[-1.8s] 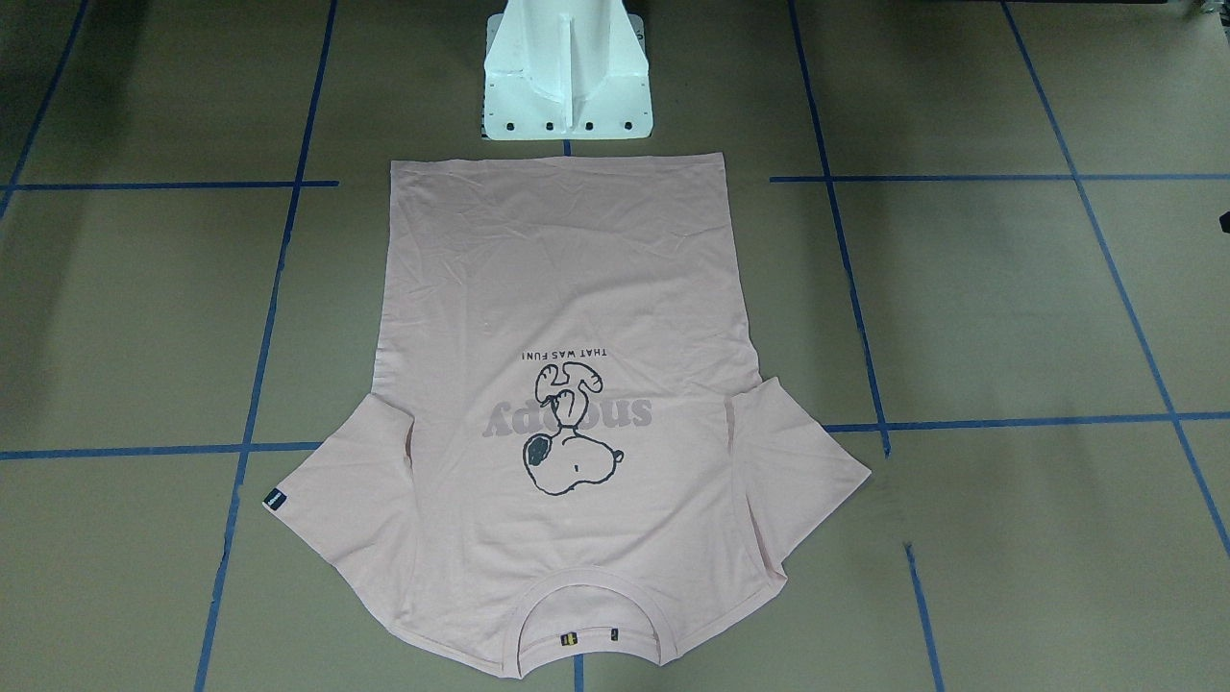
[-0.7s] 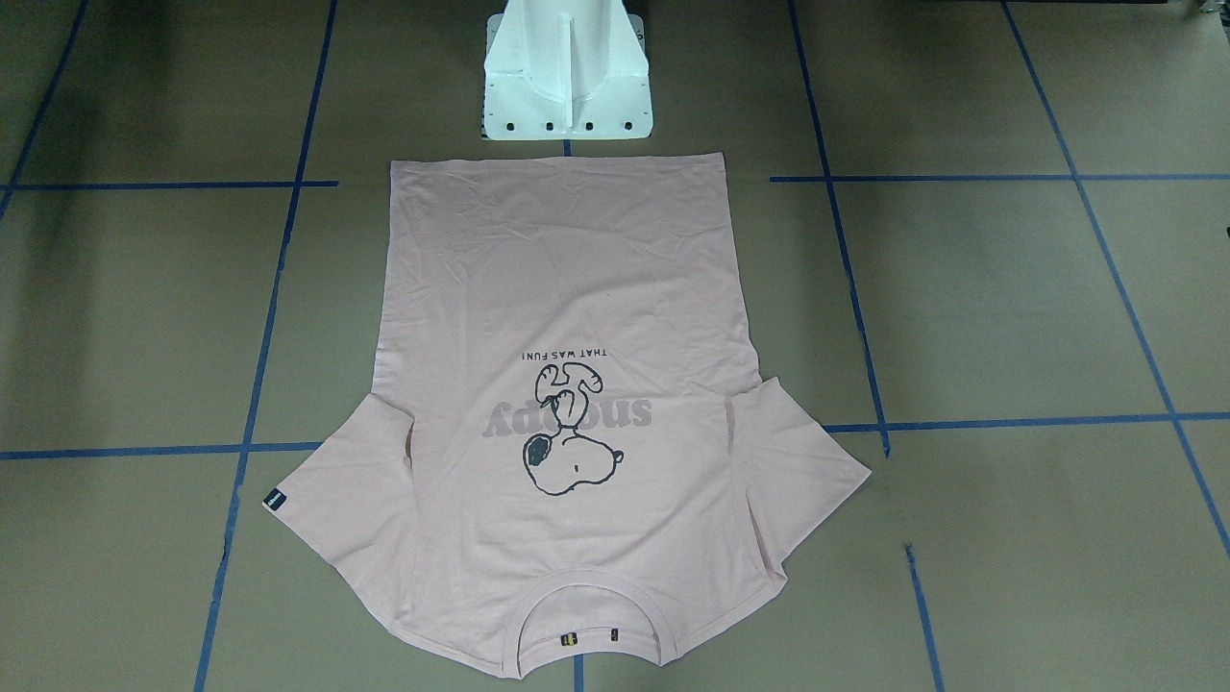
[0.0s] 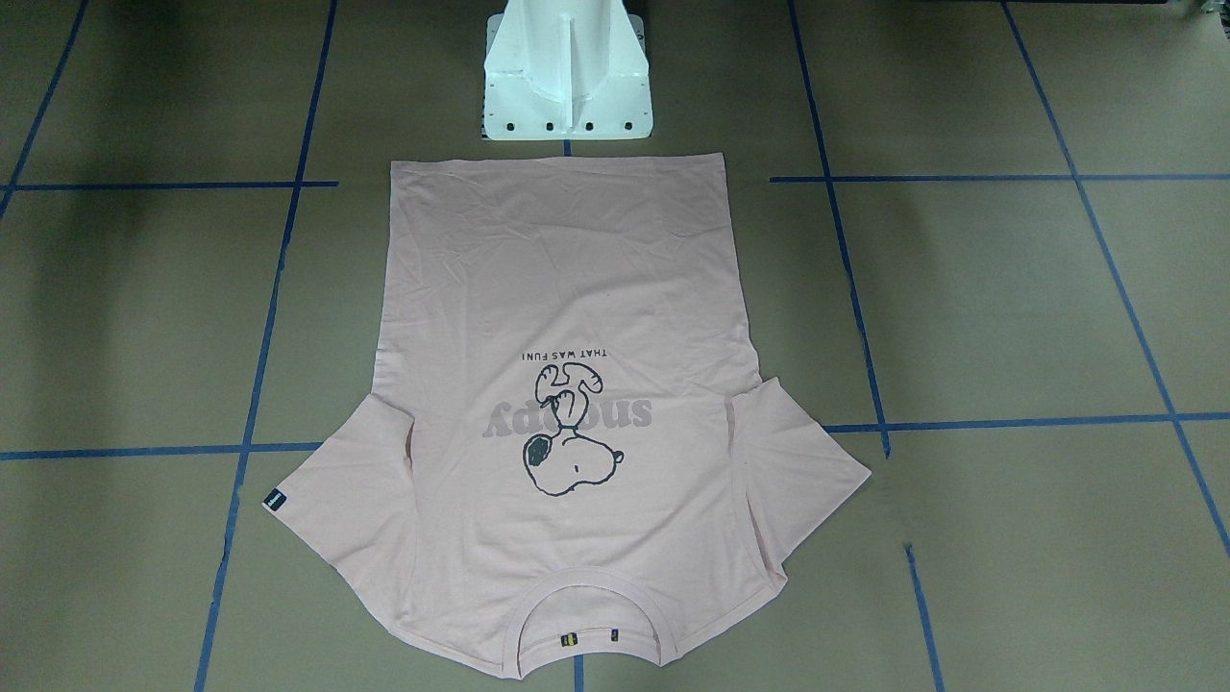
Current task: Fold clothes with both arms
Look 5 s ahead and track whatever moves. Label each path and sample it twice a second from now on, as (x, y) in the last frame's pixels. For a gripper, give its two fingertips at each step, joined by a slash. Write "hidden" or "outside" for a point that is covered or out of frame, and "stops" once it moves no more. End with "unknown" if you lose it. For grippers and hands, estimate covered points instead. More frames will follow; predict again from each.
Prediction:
robot's left gripper: outside outside/(1186, 392) (1177, 441)/(1091, 389) (1161, 438)/(1078, 386) stops
robot's right gripper: outside outside (179, 531)/(88, 544) (281, 530)/(211, 533) (297, 517)/(242, 519) (302, 506)/(256, 507) (292, 505)/(260, 505) (277, 507)/(275, 507) (318, 509)/(316, 509) (404, 503)/(403, 503) (438, 502)/(435, 501)

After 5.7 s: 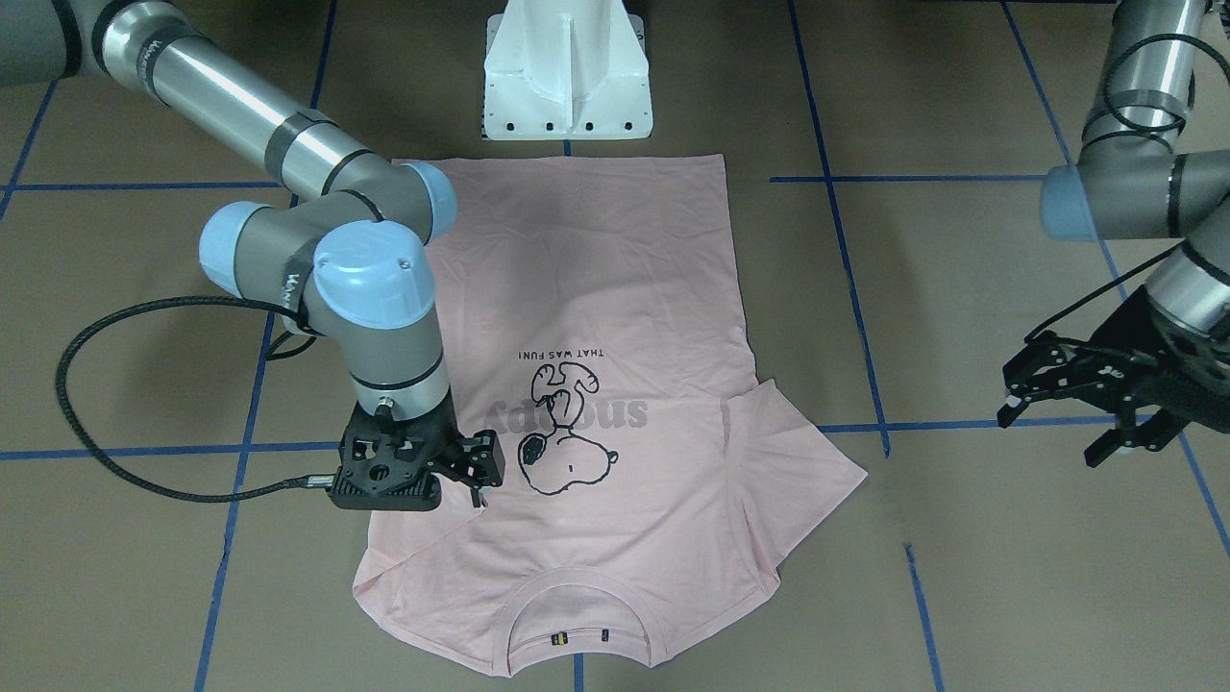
robot's left gripper: (1087, 459)/(1005, 422) (953, 456)/(892, 443) (882, 467)/(848, 464) (875, 475)/(843, 473) (871, 477)/(840, 475) (863, 479)/(845, 478) (840, 472)/(839, 472) (772, 447)/(771, 447) (678, 444)/(677, 444) (682, 451)/(653, 453) (710, 409)/(636, 405)
robot's right gripper: (476, 504)/(398, 502) (317, 480)/(228, 496) (267, 466)/(176, 485) (265, 466)/(174, 485) (263, 466)/(173, 485) (263, 465)/(173, 484) (262, 462)/(171, 480) (260, 460)/(169, 478) (263, 459)/(173, 477) (273, 455)/(183, 474) (359, 391)/(277, 403)

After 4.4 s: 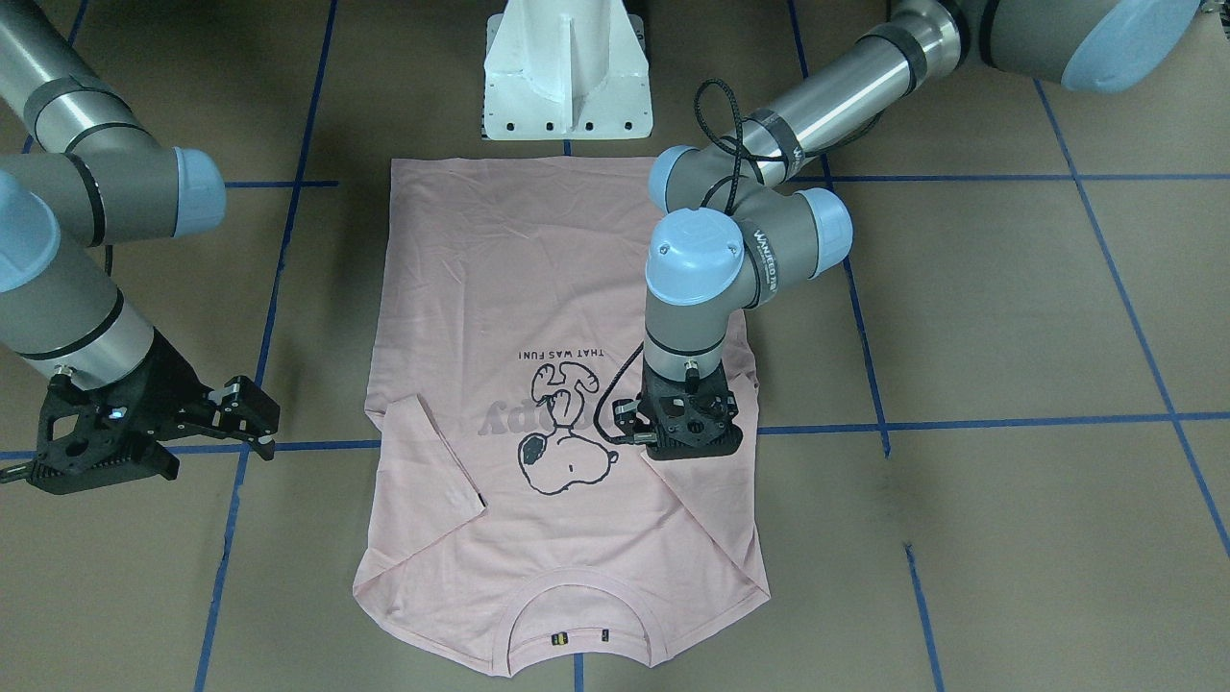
robot's left gripper: (680, 452)/(659, 454) (704, 421)/(634, 419) (716, 337)/(646, 325) (709, 220)/(648, 206) (714, 161)/(678, 160) (728, 160)/(695, 163) (731, 165)/(700, 168) (722, 167)/(707, 168) (717, 167)/(710, 167) stops
robot's right gripper: (269, 456)/(180, 475) (337, 413)/(252, 427) (406, 277)/(336, 283) (427, 178)/(369, 178) (432, 156)/(380, 156) (434, 154)/(382, 154) (434, 154)/(382, 154) (434, 154)/(382, 153) (434, 154)/(383, 153) (432, 154)/(391, 151) (420, 164)/(386, 158)

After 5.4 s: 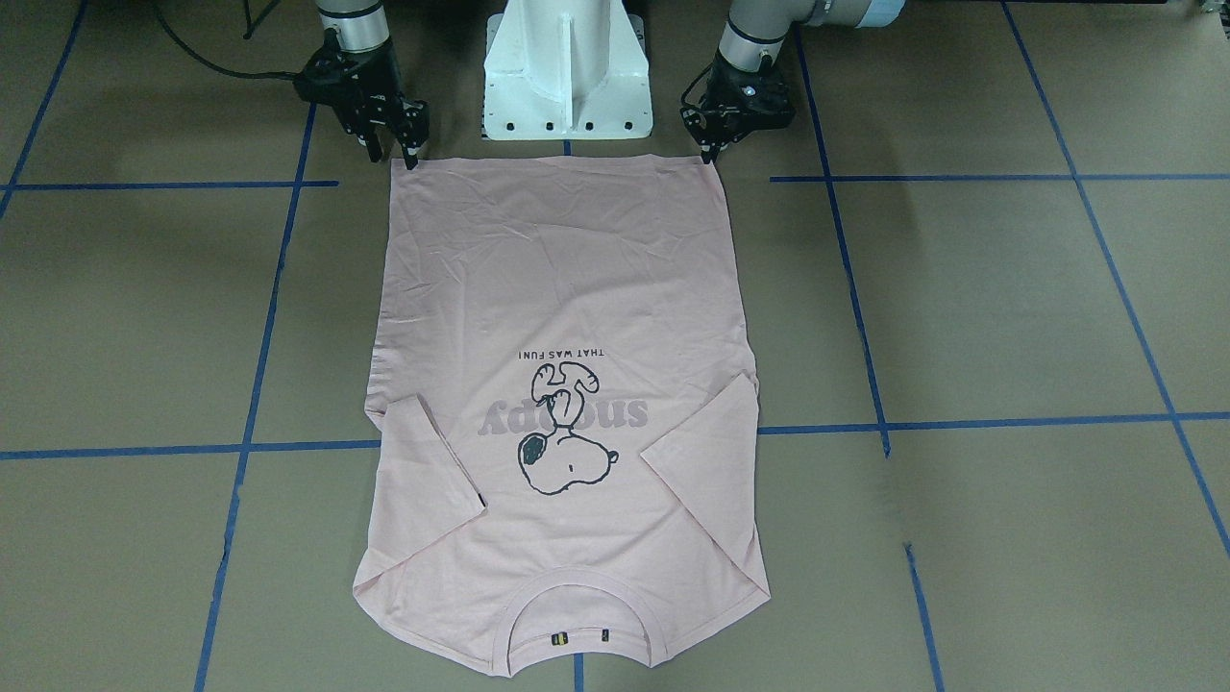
pink Snoopy T-shirt: (565, 409) (565, 409) (565, 408) (565, 405) (565, 400) (574, 324) (578, 343) (582, 372) (588, 390) (593, 402) (594, 408)
robot's left gripper: (707, 163)/(706, 163) (707, 163)/(705, 163) (707, 163)/(705, 163) (705, 161)/(704, 161) (693, 116)/(692, 116) (690, 3)/(688, 3) (711, 76)/(710, 76) (756, 206)/(754, 206) (803, 300)/(801, 300) (820, 409)/(818, 409) (852, 463)/(819, 462)
robot's right gripper: (413, 171)/(380, 164) (409, 175)/(380, 169) (410, 174)/(390, 170) (406, 172)/(406, 172) (398, 153)/(398, 152) (372, 67)/(372, 67) (386, 89)/(386, 89) (380, 251)/(379, 251) (375, 368)/(374, 368) (397, 489)/(397, 489) (414, 546)/(386, 540)

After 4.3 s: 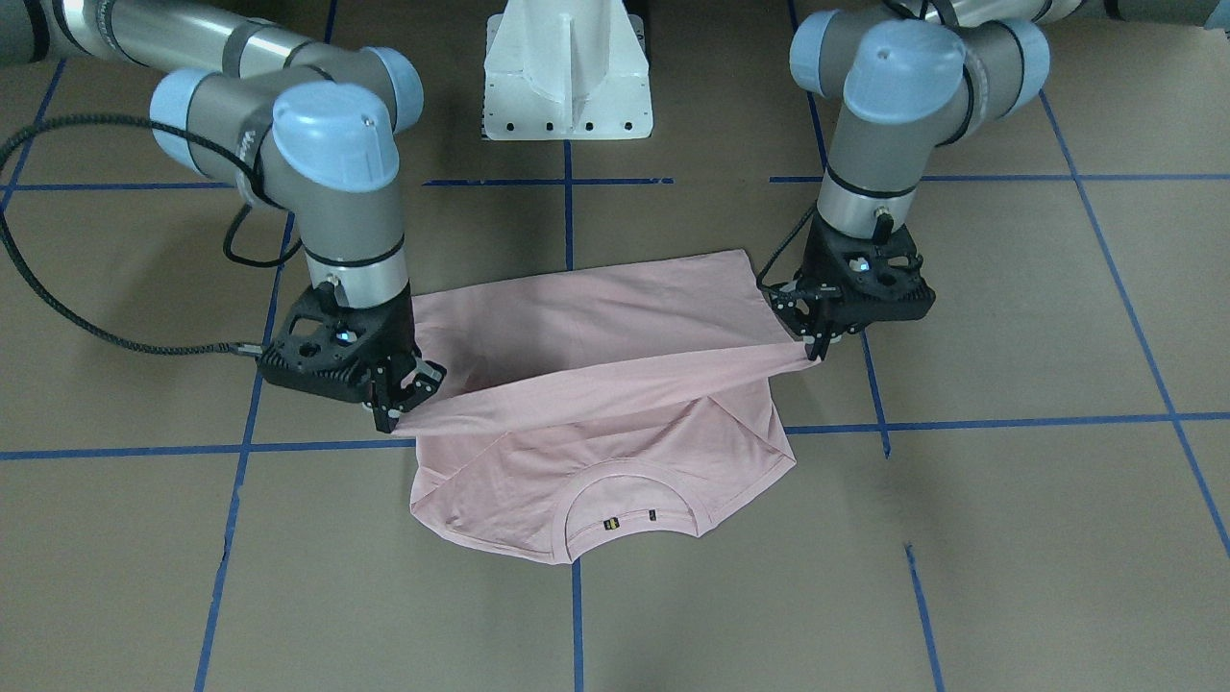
pink Snoopy T-shirt: (592, 400) (593, 405) (594, 411) (596, 416) (596, 417) (596, 417) (597, 417) (598, 417) (639, 441) (685, 468) (731, 495)
robot's left gripper: (814, 354)/(812, 355) (836, 451)/(825, 451) (867, 463)/(807, 460) (869, 418)/(797, 409) (821, 316)/(759, 309) (766, 283)/(728, 283) (755, 278)/(726, 278) (744, 275)/(743, 275) (817, 309)/(816, 309) (912, 454)/(911, 454) (952, 598)/(950, 598)
robot's right gripper: (390, 428)/(390, 428) (397, 530)/(394, 530) (435, 548)/(376, 538) (405, 525)/(321, 526) (379, 502)/(294, 507) (376, 499)/(291, 505) (375, 498)/(290, 504) (378, 496)/(293, 502) (407, 477)/(324, 484) stops

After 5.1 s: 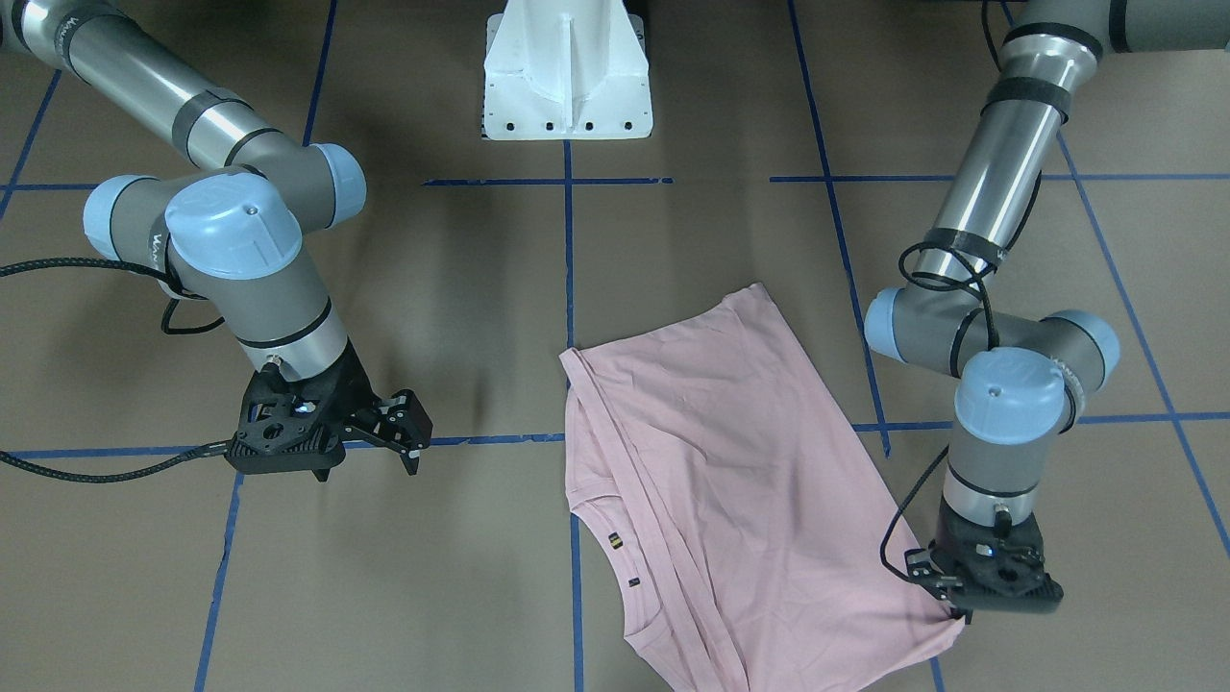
pink Snoopy T-shirt: (742, 502) (755, 508) (761, 511) (761, 511) (761, 511) (761, 511) (761, 511) (761, 511) (760, 511) (730, 493) (701, 475)
robot's left gripper: (960, 615)/(959, 615) (1034, 624)/(986, 617) (1070, 603)/(980, 585) (1066, 598)/(975, 579) (1061, 593)/(972, 574) (1056, 585)/(968, 566) stops
robot's right gripper: (414, 472)/(332, 479) (441, 461)/(367, 462) (546, 451)/(492, 442) (625, 418)/(573, 404) (636, 399)/(586, 384) (636, 398)/(588, 383) (638, 395)/(593, 382) (625, 394)/(605, 387) (619, 392)/(608, 389) (607, 392)/(606, 392) (556, 370)/(554, 369)

